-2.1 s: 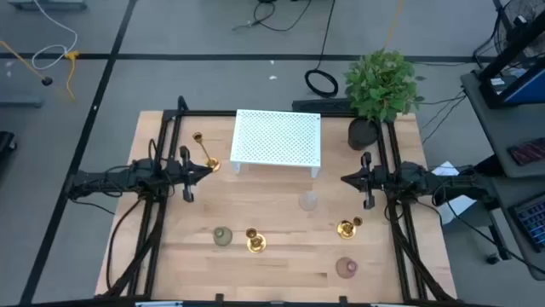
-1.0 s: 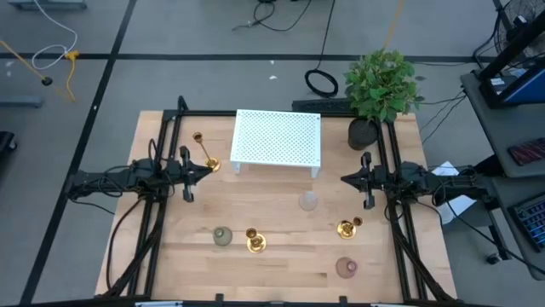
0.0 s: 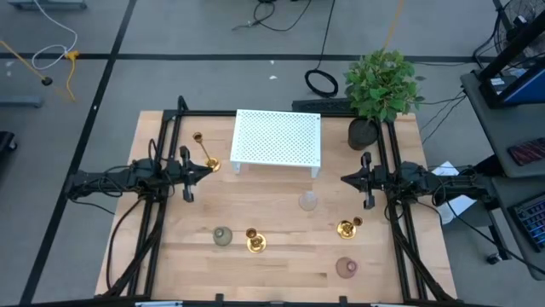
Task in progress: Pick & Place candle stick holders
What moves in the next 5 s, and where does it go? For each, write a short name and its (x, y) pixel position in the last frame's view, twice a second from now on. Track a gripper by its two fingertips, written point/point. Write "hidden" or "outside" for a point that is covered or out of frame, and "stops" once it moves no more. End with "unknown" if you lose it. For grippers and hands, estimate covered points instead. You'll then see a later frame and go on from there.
robot's left gripper: (213, 170)/(213, 171) (213, 170)/(213, 171) (213, 170)/(213, 171) (213, 170)/(213, 171) (213, 170)/(213, 171) (212, 169)/(213, 171) (212, 171)/(212, 181) (211, 164)/(213, 174) (201, 149)/(207, 157) (203, 144)/(210, 151) (207, 147)/(208, 148)
robot's right gripper: (341, 179)/(341, 179) (341, 179)/(341, 179) (341, 179)/(341, 179) (341, 179)/(341, 179) (341, 179)/(341, 179) (343, 185)/(342, 183) (348, 196)/(344, 184) (346, 195)/(342, 184) (342, 196)/(338, 186) stops

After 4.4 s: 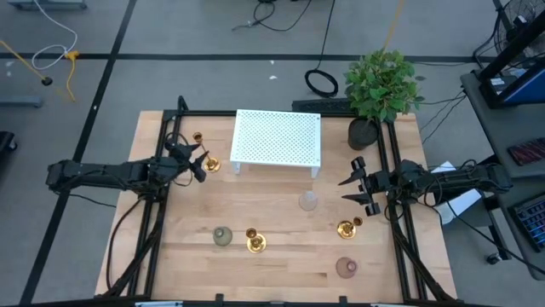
tall gold candlestick holder: (206, 153) (207, 149) (208, 144) (205, 128) (223, 120) (241, 107) stops
robot's left gripper: (202, 145)/(209, 152) (206, 146)/(208, 149) (211, 142)/(212, 143) (205, 124)/(205, 124) (227, 116)/(227, 116) (243, 103)/(243, 104) (244, 102)/(244, 102) (243, 101)/(244, 103) (242, 99)/(246, 105) (233, 111)/(237, 121) (241, 153)/(239, 165)

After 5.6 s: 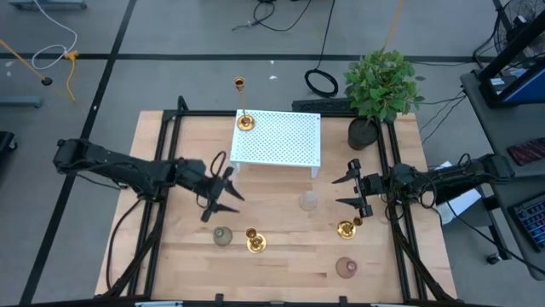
tall gold candlestick holder: (255, 240) (255, 240) (255, 240) (255, 239) (263, 235) (274, 213) (277, 205) (281, 195) (281, 194) (281, 188) (282, 181)
robot's left gripper: (244, 201)/(239, 212) (253, 224)/(247, 235) (259, 234)/(253, 245) (259, 236)/(257, 239) (266, 231)/(266, 232) (279, 203)/(279, 203) (280, 197)/(280, 198) (283, 187)/(283, 188) (286, 186)/(286, 187) (286, 184)/(286, 188) (269, 180)/(269, 191)
robot's right gripper: (336, 200)/(332, 184) (336, 200)/(332, 184) (336, 200)/(332, 185) (336, 200)/(332, 185) (337, 194)/(334, 178) (306, 200)/(303, 186) (280, 203)/(278, 191) (278, 200)/(277, 190) (277, 194)/(277, 193) (277, 190)/(277, 189) (279, 179)/(279, 178)

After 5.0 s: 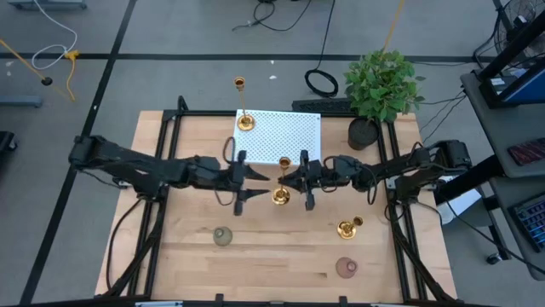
tall gold candlestick holder: (282, 181) (275, 146) (274, 130) (274, 119) (275, 108) stops
robot's left gripper: (269, 180)/(269, 191) (241, 173)/(241, 182) (238, 167)/(239, 175) stops
robot's right gripper: (279, 179)/(279, 178) (270, 148)/(270, 148) (273, 109)/(273, 108) (274, 103)/(274, 102) (274, 106)/(275, 104) (272, 110)/(276, 103) (273, 113)/(280, 104) (283, 132)/(289, 122) (300, 158)/(303, 146) (322, 183)/(320, 170) (345, 213)/(335, 200)

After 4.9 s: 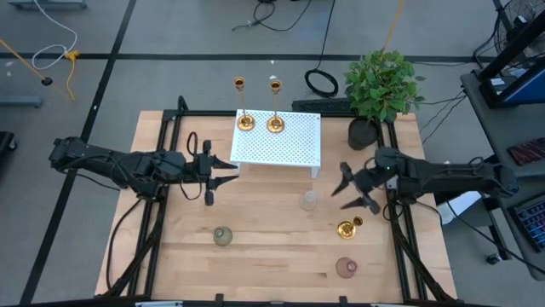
short gold candlestick holder: (349, 227) (349, 227) (349, 227) (349, 227) (347, 224) (336, 200) (311, 160) (303, 126) (305, 118) stops
robot's right gripper: (340, 208)/(332, 196) (354, 227)/(340, 215) (356, 238)/(342, 226) (351, 235)/(343, 228) (348, 228)/(344, 224) (336, 194)/(334, 189) (304, 152)/(305, 147) (293, 113)/(296, 110) (295, 102)/(297, 99) stops

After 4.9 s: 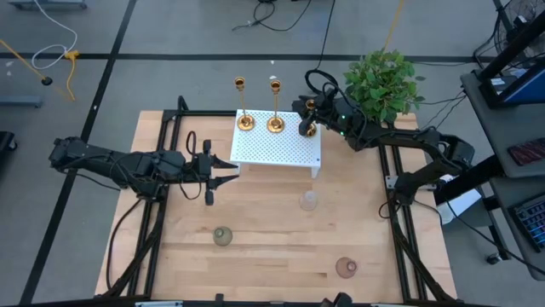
green glass candle holder: (222, 236) (222, 236) (222, 236) (222, 236) (222, 236) (222, 236) (222, 236) (224, 236) (233, 223) (243, 207) (254, 193)
robot's left gripper: (238, 167)/(239, 175) (238, 167)/(239, 175) (235, 183)/(234, 191) (227, 202)/(225, 210) (226, 212)/(224, 222) (224, 220)/(218, 238) (225, 226)/(221, 242) (227, 228)/(224, 238) (236, 217)/(235, 228) (247, 198)/(247, 208) (257, 183)/(257, 193)
robot's right gripper: (293, 104)/(299, 97) (297, 101)/(305, 91) (296, 110)/(303, 99) (291, 124)/(297, 112) (289, 132)/(294, 119) (287, 139)/(292, 125) stops

